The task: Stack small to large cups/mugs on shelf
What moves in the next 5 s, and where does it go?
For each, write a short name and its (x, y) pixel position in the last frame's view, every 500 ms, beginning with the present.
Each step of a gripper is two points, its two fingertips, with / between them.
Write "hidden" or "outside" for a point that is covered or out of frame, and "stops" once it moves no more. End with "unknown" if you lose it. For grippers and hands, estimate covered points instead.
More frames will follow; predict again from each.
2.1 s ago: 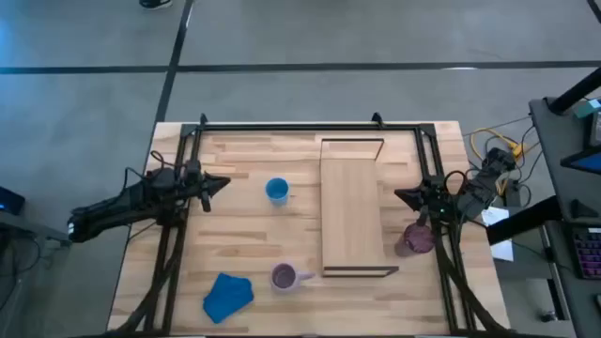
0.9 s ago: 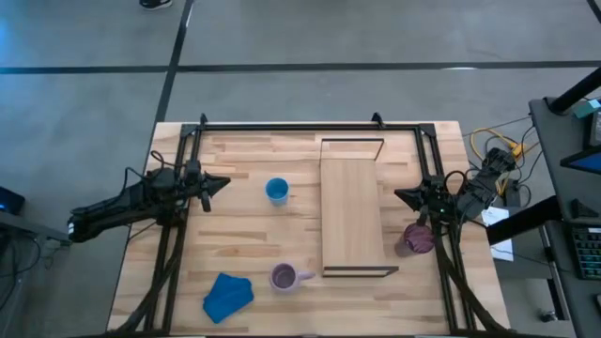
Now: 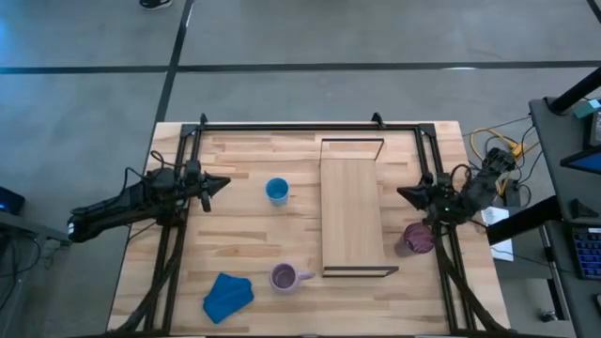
small blue cup: (277, 192) (277, 192) (277, 192) (277, 192) (277, 192) (277, 192) (277, 192) (277, 192) (277, 192) (279, 192) (298, 183)
robot's left gripper: (232, 181)/(232, 181) (226, 183)/(226, 183) (252, 150)/(252, 150) (271, 156)/(271, 156) (274, 180)/(274, 180) (278, 187)/(278, 187) (284, 188)/(285, 193) (285, 193)/(287, 197) (285, 193)/(287, 198) (285, 194)/(285, 195) (292, 189)/(292, 189)
robot's right gripper: (398, 188)/(398, 188) (416, 151)/(416, 151) (414, 145)/(414, 145) (399, 162)/(399, 162) stops

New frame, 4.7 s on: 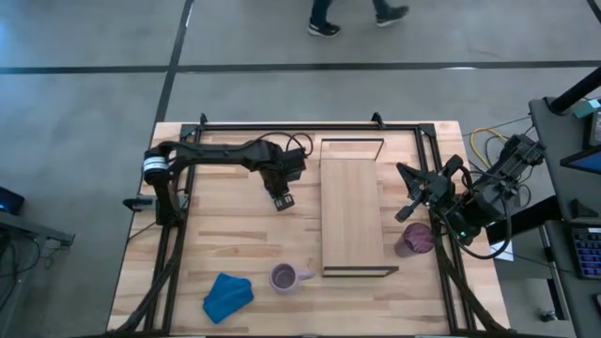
small blue cup: (280, 192) (314, 176) (342, 175) (341, 176) (340, 177) (342, 176) (345, 175) stops
robot's left gripper: (283, 195)/(283, 195) (313, 177)/(313, 177) (341, 176)/(341, 176) (340, 181)/(340, 181) (342, 180)/(342, 180) (344, 179)/(345, 183) (351, 175)/(352, 179) (349, 173)/(350, 177) (289, 218)/(289, 222) (288, 250)/(289, 255) (287, 263)/(288, 268)

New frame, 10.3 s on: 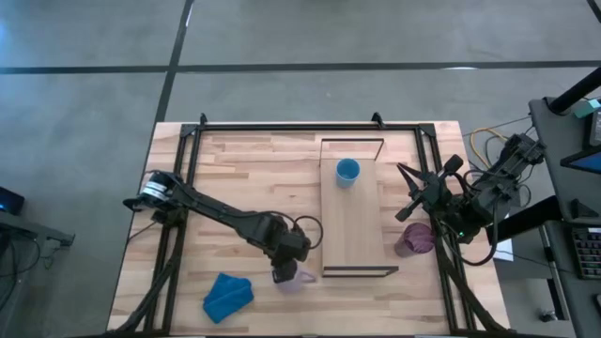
lavender mug: (290, 277) (303, 239) (328, 209) (341, 213) (344, 214) stops
robot's left gripper: (288, 257)/(288, 258) (298, 215)/(298, 215) (327, 189)/(327, 189) (337, 195)/(337, 196) (339, 198)/(339, 198) (344, 198)/(344, 201) (355, 193)/(356, 198) (350, 173)/(351, 179) (332, 150)/(334, 156) (325, 156)/(326, 162) (324, 153)/(326, 159)
robot's right gripper: (398, 164)/(398, 164) (398, 164)/(398, 164) (398, 164)/(398, 164) (398, 164)/(398, 164) (398, 164)/(398, 164) (398, 164)/(398, 164) (398, 164)/(398, 164) (400, 164)/(400, 164) (418, 144)/(418, 143) (439, 121)/(439, 121) (472, 119)/(472, 119)

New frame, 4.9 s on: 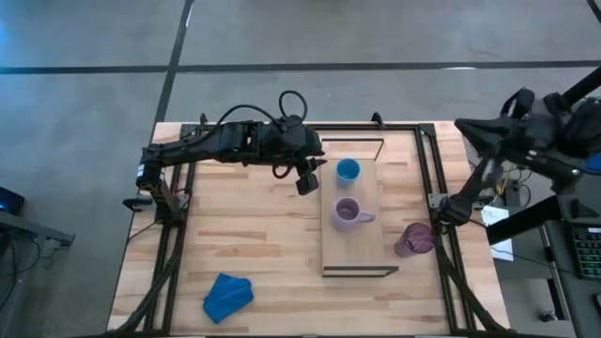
robot's right gripper: (457, 122)/(457, 122) (483, 152)/(483, 152) (458, 197)/(458, 197) (523, 258)/(523, 258) (463, 242)/(463, 242) (426, 223)/(426, 223) (408, 226)/(408, 226) (403, 191)/(403, 191) (401, 183)/(401, 183) (407, 199)/(407, 198) (402, 209)/(403, 204)

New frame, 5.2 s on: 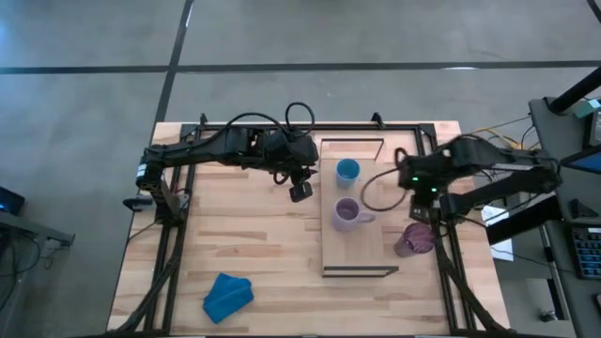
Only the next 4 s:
large purple tumbler: (414, 240) (414, 240) (414, 240) (414, 240) (414, 240) (413, 240) (405, 240) (386, 235) (374, 237)
robot's right gripper: (412, 209)/(413, 204) (432, 222)/(433, 218) (430, 225)/(431, 221) (430, 229)/(431, 225) (427, 229)/(428, 225) (422, 230)/(423, 226) (417, 228)/(417, 228) (390, 213)/(390, 213) (372, 223)/(372, 223)

